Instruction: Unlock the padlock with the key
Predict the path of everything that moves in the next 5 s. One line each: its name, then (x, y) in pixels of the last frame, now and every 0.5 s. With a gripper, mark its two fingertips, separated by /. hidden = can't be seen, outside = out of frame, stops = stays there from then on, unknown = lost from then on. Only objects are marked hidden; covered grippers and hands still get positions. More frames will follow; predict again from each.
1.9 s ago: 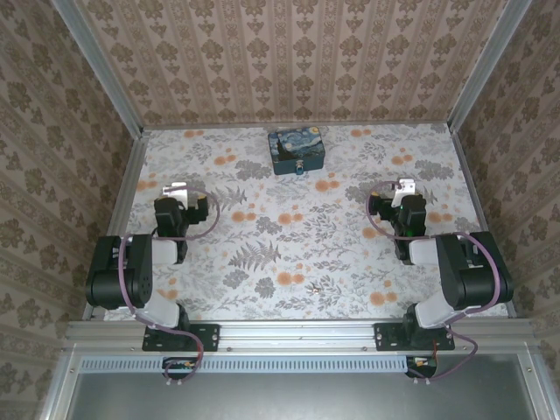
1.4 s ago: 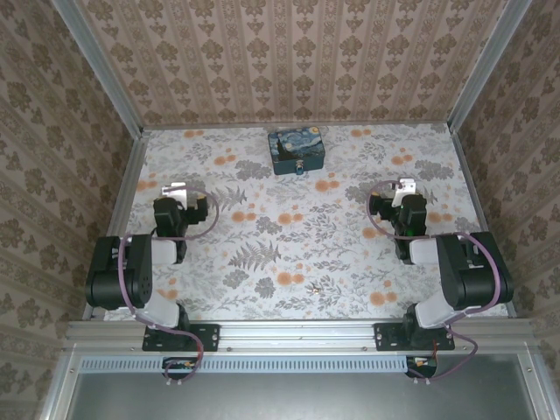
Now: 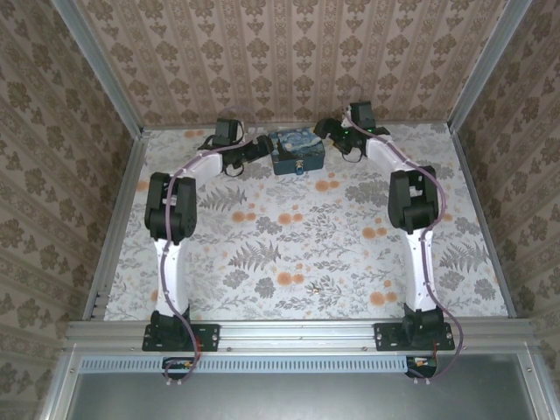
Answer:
blue Starry Night tin box with lock: (297, 150) (291, 157) (295, 172) (303, 196) (304, 204) stops
robot's left gripper: (249, 158)/(270, 148) (265, 155)/(284, 144) (269, 180)/(290, 171) (276, 208)/(300, 202) (274, 209)/(297, 203) (251, 212)/(274, 203) (255, 227)/(279, 220) (259, 228)/(283, 221) (259, 230)/(282, 223) stops
robot's right gripper: (315, 132)/(330, 142) (306, 147)/(316, 154) (312, 173)/(321, 179) (322, 197)/(331, 204) (325, 208)/(338, 218) (328, 243)/(343, 246) (325, 283)/(340, 283) (315, 285)/(329, 285) (314, 286)/(327, 286) (314, 288)/(326, 287) (317, 286)/(318, 286)

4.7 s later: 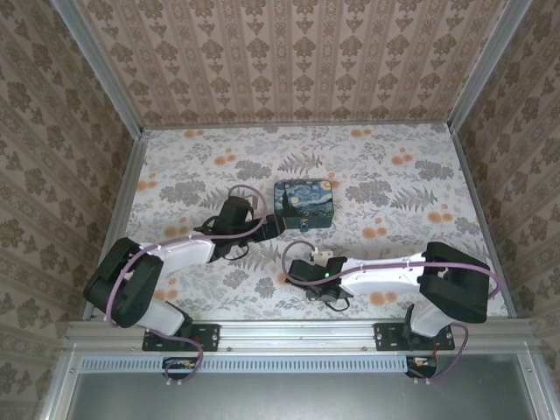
small metal key: hidden hidden hidden hidden (299, 214) (297, 202) (297, 201) (299, 201) hidden hidden hidden
robot's left gripper: (258, 231)/(282, 225) (258, 233)/(282, 227) (264, 232)/(286, 223) (272, 229)/(290, 213) (284, 214)/(292, 195) (301, 206)/(300, 186) (304, 202)/(299, 183) (305, 202)/(301, 186) (284, 198)/(282, 181) (265, 201)/(272, 183) (256, 209)/(266, 190)
robot's right gripper: (315, 287)/(323, 287) (315, 282)/(315, 282) (302, 263)/(303, 263) (306, 245)/(307, 245) (304, 206)/(304, 206) (296, 195)/(296, 195) (294, 193)/(295, 193) (302, 199)/(303, 199) (313, 195)/(319, 198) (293, 195)/(307, 192) (291, 201)/(304, 195)

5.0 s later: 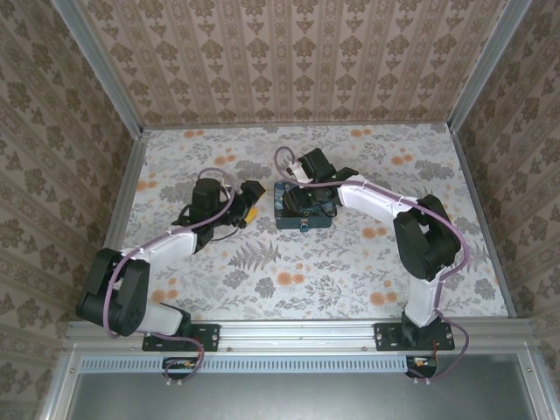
small metal key: hidden hidden hidden (293, 203) (298, 210) (299, 218) stops
robot's left gripper: (256, 209)/(266, 191) (255, 211)/(264, 192) (255, 211)/(264, 192) (254, 209)/(263, 190) (265, 223)/(273, 205) (291, 228)/(294, 209) (298, 219)/(297, 201) (298, 214)/(297, 200) (297, 212)/(296, 201) (296, 214)/(295, 206) (296, 211)/(296, 207)
robot's right gripper: (291, 201)/(304, 195) (293, 202)/(302, 198) (298, 203)/(301, 201) (296, 203)/(297, 203) (299, 211)/(299, 211) (299, 219)/(300, 219) stops

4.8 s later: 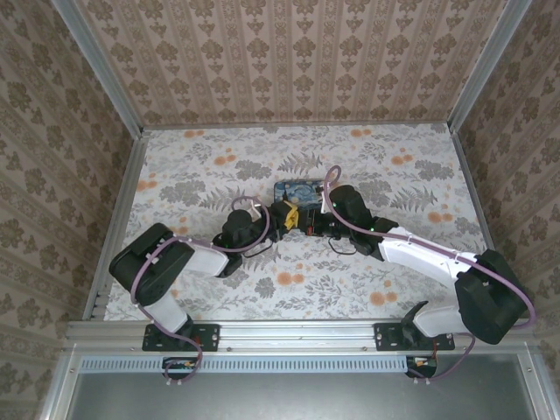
small metal key: (295, 218) (295, 211) (296, 204) (296, 196) (298, 181) (296, 174) (294, 171) (293, 171) (295, 168) (296, 181) (295, 206)
robot's left gripper: (296, 212)/(296, 207) (296, 210)/(295, 208) (295, 209)/(295, 209) (294, 192)/(294, 192) (292, 178)/(292, 178) (294, 173)/(294, 173) (291, 168)/(291, 168) (292, 167)/(292, 167) (290, 165)/(290, 165) (274, 176)/(284, 169) (270, 198)/(283, 194)
robot's right gripper: (296, 220)/(296, 220) (297, 220)/(298, 220) (298, 220)/(302, 221) (313, 214)/(333, 221) (317, 185)/(326, 192) (295, 182)/(298, 185) (294, 178)/(297, 180) (291, 180)/(292, 181) (291, 177)/(291, 178) (307, 188)/(307, 188) (306, 207)/(307, 208)

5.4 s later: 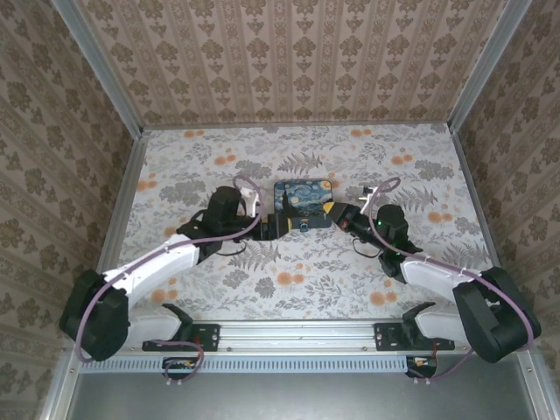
blue Starry Night tin box with lock: (304, 204) (305, 203) (306, 202) (308, 200) (311, 198) (313, 195) stops
robot's left gripper: (275, 226)/(290, 225) (287, 242)/(305, 246) (290, 232)/(308, 239) (295, 225)/(313, 232) (302, 220)/(319, 227) (307, 217)/(323, 223) (310, 219)/(324, 223) (311, 216)/(324, 219) stops
robot's right gripper: (325, 206)/(326, 206) (323, 199)/(323, 199) (320, 197)/(320, 197) (319, 195)/(319, 196) stops

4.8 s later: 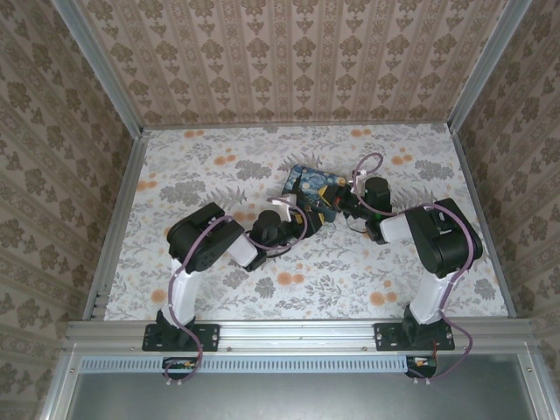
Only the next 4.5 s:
robot's left gripper: (311, 217)/(322, 217) (311, 217)/(322, 215) (312, 214)/(324, 212) (310, 216)/(322, 213) (309, 213)/(320, 210) (310, 212)/(321, 211) (311, 213)/(317, 212) (311, 213)/(315, 213) (314, 213)/(315, 213) (306, 214)/(307, 214)
robot's right gripper: (319, 192)/(320, 192) (320, 192)/(320, 192) (322, 191)/(322, 191) (323, 190)/(323, 191) (323, 190)/(323, 191) (325, 190)/(325, 190) (325, 190)/(325, 190) (325, 190)/(325, 190) (326, 190)/(326, 190) (327, 201)/(327, 201)

